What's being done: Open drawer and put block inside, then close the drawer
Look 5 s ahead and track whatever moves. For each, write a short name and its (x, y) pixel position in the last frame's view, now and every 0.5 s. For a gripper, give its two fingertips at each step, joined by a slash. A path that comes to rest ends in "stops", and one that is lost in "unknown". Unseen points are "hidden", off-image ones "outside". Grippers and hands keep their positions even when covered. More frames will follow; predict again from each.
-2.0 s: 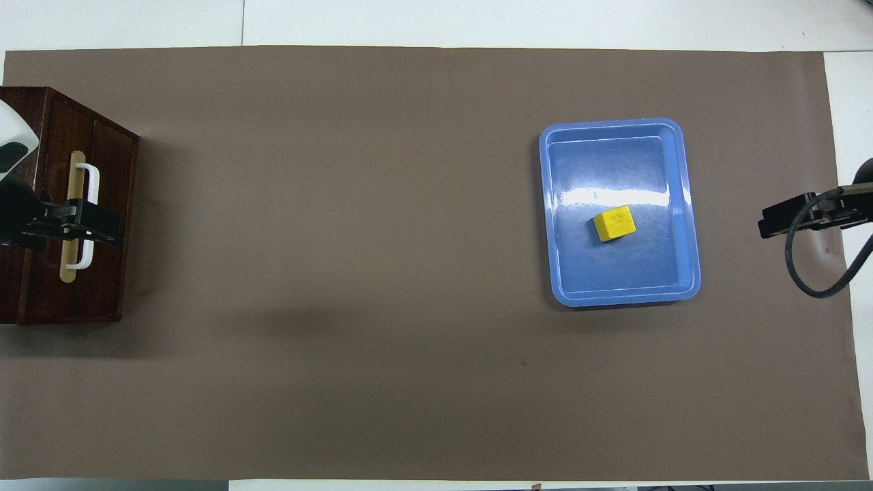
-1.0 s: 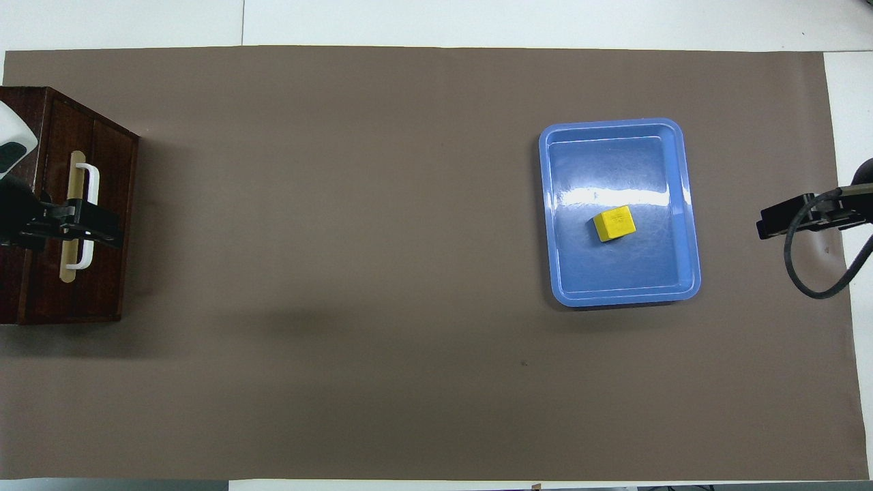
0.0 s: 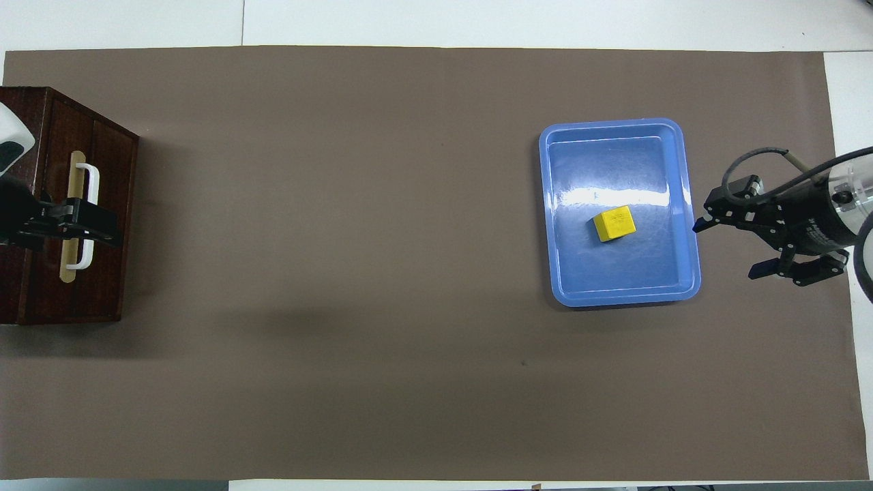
yellow block: (614, 224) (614, 224) (614, 224) (614, 224) (614, 224) (614, 224) (614, 227) (614, 226) (608, 208) (549, 192) (480, 194)
wooden drawer with white handle: (41, 214) (41, 214) (41, 214) (41, 214) (41, 214) (52, 214) (101, 213) (115, 214) stops
robot's left gripper: (112, 235)/(39, 239) (113, 233)/(41, 237) (121, 220)/(50, 221) (172, 212)/(107, 202) (142, 208)/(79, 200) (151, 214)/(91, 207) (242, 209)/(186, 206) (258, 214)/(202, 212) (229, 192)/(166, 193) (174, 182)/(110, 215) (189, 175)/(160, 238)
robot's right gripper: (750, 270)/(698, 227) (689, 255)/(659, 204) (652, 257)/(633, 207) (640, 248)/(623, 201) (635, 244)/(617, 199) (632, 246)/(614, 202) (624, 241)/(612, 211) (622, 237)/(612, 212) (623, 219)/(612, 192) (562, 205)/(552, 173) (487, 214)/(480, 179)

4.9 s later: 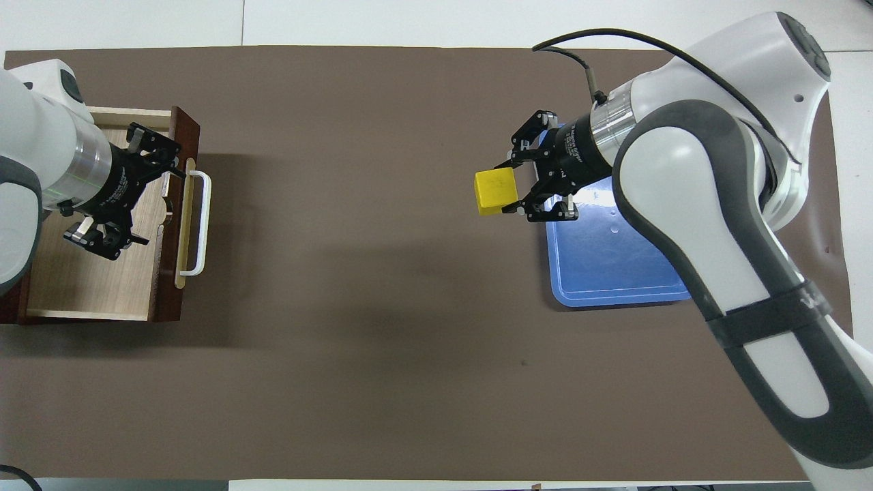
yellow block: (495, 190) (443, 206) (428, 210) (424, 214) hidden (426, 213) (426, 213) (408, 212) (262, 186) (115, 181) (84, 214)
robot's left gripper: (175, 173)/(139, 233) (238, 169)/(238, 237) (354, 177)/(365, 238) (407, 184)/(421, 246) (414, 192)/(425, 245) (409, 196)/(419, 244) (409, 200)/(417, 235) (403, 200)/(411, 236) (253, 163)/(256, 202) (95, 159)/(90, 197) (77, 198)/(72, 231)
robot's right gripper: (506, 207)/(499, 173) (455, 224)/(448, 188) (441, 228)/(434, 192) (433, 233)/(426, 197) (434, 232)/(427, 196) (436, 230)/(429, 194) (436, 231)/(429, 195) (449, 235)/(438, 172) (460, 227)/(449, 165) (536, 204)/(518, 144) (656, 211)/(612, 166)

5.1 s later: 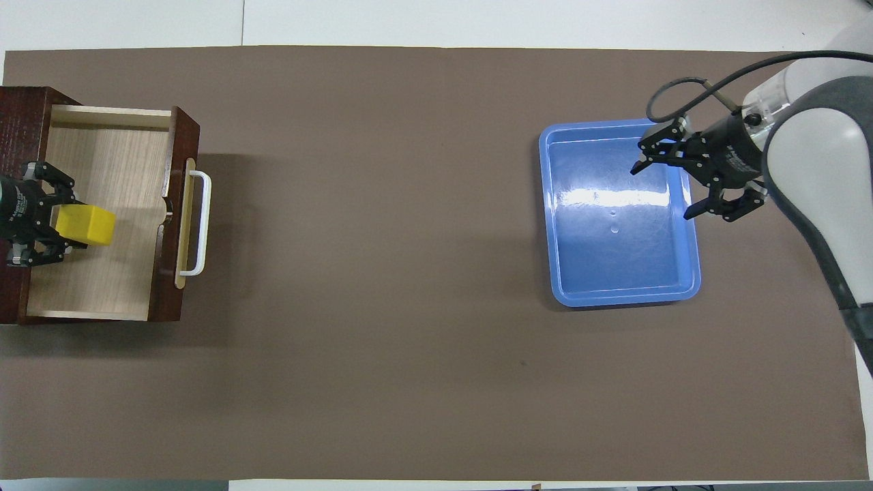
yellow block: (86, 225) (104, 229) (107, 229) (114, 229) (108, 226) hidden hidden hidden hidden hidden hidden
wooden drawer with white handle: (115, 214) (115, 214) (115, 214) (114, 214) (104, 213) (51, 213) (41, 214) stops
robot's left gripper: (83, 207)/(79, 240) (98, 210)/(97, 242) (96, 188)/(94, 242) (198, 172)/(195, 228) (175, 173)/(169, 228) (74, 172)/(65, 228) (58, 177)/(42, 234) (67, 206)/(11, 258) (93, 229)/(20, 252) (98, 221)/(25, 229) (104, 226)/(30, 231)
robot's right gripper: (690, 211)/(641, 171) (821, 212)/(754, 199) outside/(821, 236) (872, 229)/(795, 229) stops

